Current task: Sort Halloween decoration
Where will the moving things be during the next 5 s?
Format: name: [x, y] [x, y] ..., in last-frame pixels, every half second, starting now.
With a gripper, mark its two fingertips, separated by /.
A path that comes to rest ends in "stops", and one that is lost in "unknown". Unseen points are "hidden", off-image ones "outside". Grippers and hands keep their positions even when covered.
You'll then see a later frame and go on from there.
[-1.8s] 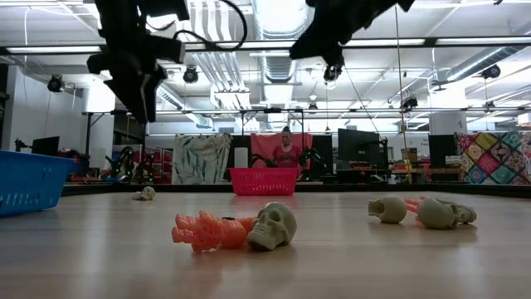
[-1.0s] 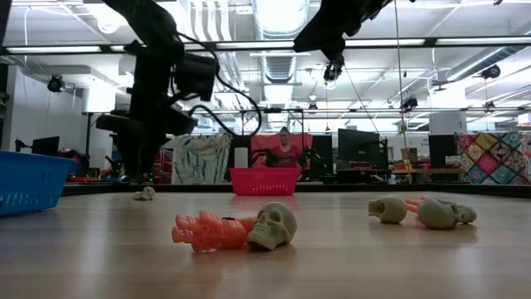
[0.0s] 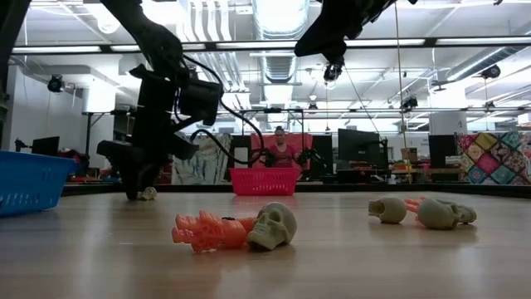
small white bone: [140, 196] [142, 195] [132, 167] [103, 129] [32, 114] hidden hidden hidden hidden hidden hidden
robot's left gripper: [144, 194]/[132, 199] [137, 197]/[136, 197] [137, 168]/[137, 168] [104, 130]/[104, 130] [9, 122]/[9, 122] [5, 146]/outside [42, 134]/[29, 129] [146, 100]/[143, 97] [166, 126]/[169, 126] [165, 150]/[175, 150] [156, 183]/[165, 187]
robot's right gripper: [297, 49]/[296, 52] [297, 49]/[296, 52] [298, 51]/[297, 54] [296, 52]/[296, 56] [294, 50]/[293, 54] [294, 41]/[293, 46] [304, 28]/[303, 34] [324, 5]/[321, 13] [328, 28]/[325, 34] [325, 38]/[324, 43] [322, 34]/[321, 40]

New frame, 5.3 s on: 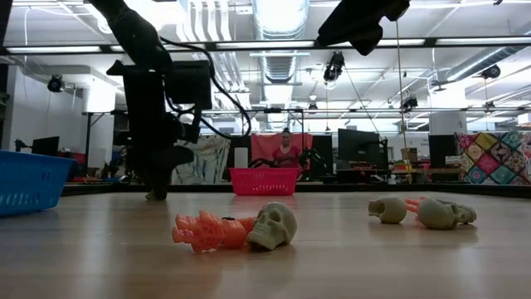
beige toy skull: [155, 194] [157, 194] [240, 103] hidden hidden hidden hidden hidden hidden [360, 62] hidden
robot's left gripper: [154, 194]/[161, 199] [161, 194]/[162, 195] [241, 116]/[242, 115] [280, 30]/[280, 28] [288, 27]/[289, 24] [289, 20]/[289, 17] [289, 19]/[289, 15] [289, 23]/[290, 10] [287, 37]/[288, 18] [274, 45]/[274, 26] [274, 46]/[274, 27]
robot's right gripper: [321, 36]/[320, 41] [322, 39]/[321, 44] [321, 57]/[320, 61] [306, 47]/[305, 54] [284, 40]/[284, 51] [280, 34]/[280, 43] [278, 36]/[278, 37] [278, 35]/[278, 37] [282, 44]/[282, 45] [323, 71]/[322, 73] outside

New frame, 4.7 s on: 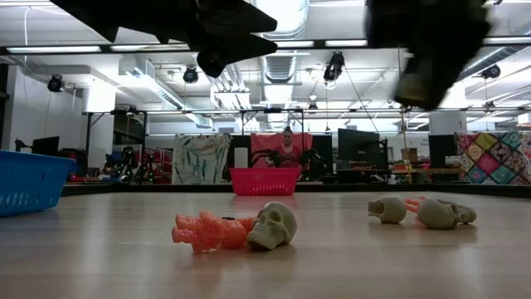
robot's left gripper: [274, 46]/[274, 27] [273, 47]/[273, 28] [273, 47]/[273, 28] [273, 47]/[274, 27] [273, 48]/[273, 26] [253, 28]/[251, 5] [247, 34]/[245, 11] stops
robot's right gripper: [415, 99]/[413, 103] outside outside outside [442, 89]/[442, 101] [393, 132]/[394, 139] [377, 166]/[379, 169] [376, 167]/[380, 170] [431, 172]/[429, 172] [430, 198]/[428, 196] [425, 215]/[422, 213]

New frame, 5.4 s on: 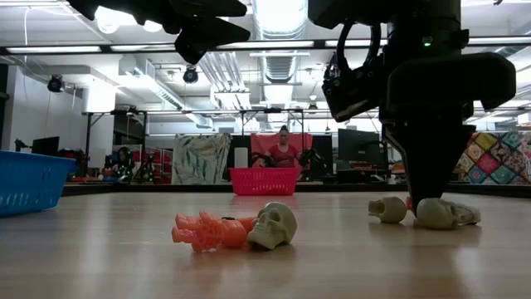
orange toy skeleton: [424, 206] [341, 159] [274, 138] [252, 154] [250, 167] hidden hidden hidden hidden hidden hidden
robot's left gripper: [247, 35]/[244, 14] [246, 30]/[243, 8] [226, 16]/outside [221, 16]/outside [222, 19]/[221, 1] [224, 32]/[224, 13] [225, 70]/[225, 51] [237, 59]/[234, 31] [249, 114]/[251, 95] [201, 145]/[193, 144] [193, 151]/[181, 146]
robot's right gripper: [422, 212]/[422, 212] [343, 162]/[343, 162] [267, 141]/[268, 141] [246, 147]/[246, 147] [247, 156]/[248, 156] [250, 145]/[252, 145] [274, 102]/[275, 104] [300, 76]/[299, 80] [376, 51]/[372, 59] [447, 6]/[439, 20] [440, 6]/[433, 19]

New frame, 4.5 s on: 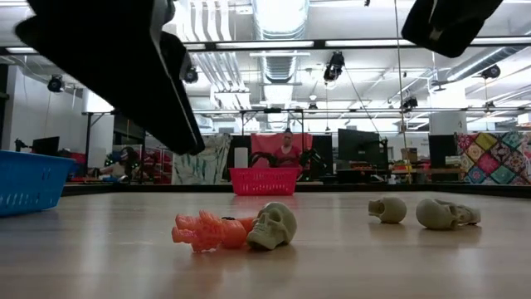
orange toy skeleton: [208, 232] [208, 232] [208, 232] [208, 232] [210, 232] [194, 199] [209, 130] [235, 55] [254, 102] [263, 132] [252, 162]
robot's left gripper: [201, 145]/[193, 144] [193, 151]/[181, 146] [198, 202]/[191, 213] [192, 226]/[187, 243] [195, 230]/[194, 235] [180, 210]/[180, 210] [178, 92]/[177, 92] [224, 57]/[224, 57] [246, 100]/[246, 100] [259, 131]/[259, 131] [247, 156]/[247, 156]
robot's right gripper: [447, 6]/[439, 20] [440, 6]/[433, 19] [434, 8]/[428, 21] [433, 9]/[427, 21] [427, 12]/[421, 23] [427, 12]/[421, 23] [417, 16]/[412, 27] [376, 31]/[374, 37] [362, 35]/[360, 39] [334, 59]/[333, 60] [321, 84]/[321, 84]

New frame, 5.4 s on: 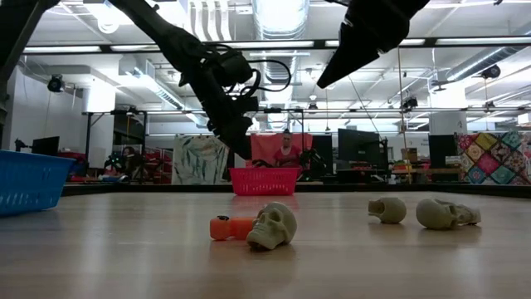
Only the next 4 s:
beige toy skull: [388, 210] [388, 210] [388, 210] [388, 210] [388, 210] [397, 210] [412, 209] [428, 209] [431, 208]
robot's left gripper: [245, 156]/[246, 157] [247, 141]/[250, 141] [261, 77]/[264, 75] [244, 18]/[245, 12] outside [240, 1]/outside [240, 2]/outside [240, 2]/outside [244, 12]/[244, 5]
robot's right gripper: [321, 86]/[321, 86] [319, 85]/[320, 85] [314, 84]/[315, 87] [291, 115]/[292, 121] [380, 172]/[382, 173] [380, 168]/[383, 170] [384, 205]/[388, 204] [381, 189]/[380, 189] [433, 180]/[413, 179]

